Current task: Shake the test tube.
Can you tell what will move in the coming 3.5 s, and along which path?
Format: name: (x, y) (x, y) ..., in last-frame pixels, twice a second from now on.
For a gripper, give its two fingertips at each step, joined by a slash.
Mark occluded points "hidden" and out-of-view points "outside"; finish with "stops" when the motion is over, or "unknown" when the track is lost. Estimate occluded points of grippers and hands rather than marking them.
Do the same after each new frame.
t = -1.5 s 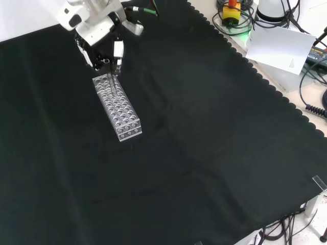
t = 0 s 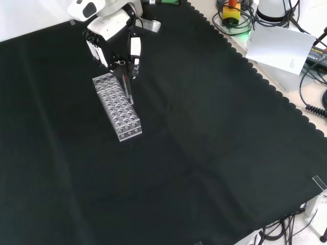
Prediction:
clear glass test tube: (127, 83) (119, 67) (111, 52) (103, 37) (107, 54) (111, 70) (112, 76) (109, 71)
robot gripper: (120, 74)/(130, 72) (112, 59)/(121, 57) (104, 44)/(113, 42) (96, 29)/(105, 27) (99, 46)/(109, 44) (104, 60)/(114, 58) (105, 66)/(115, 64) (102, 63)/(111, 61)

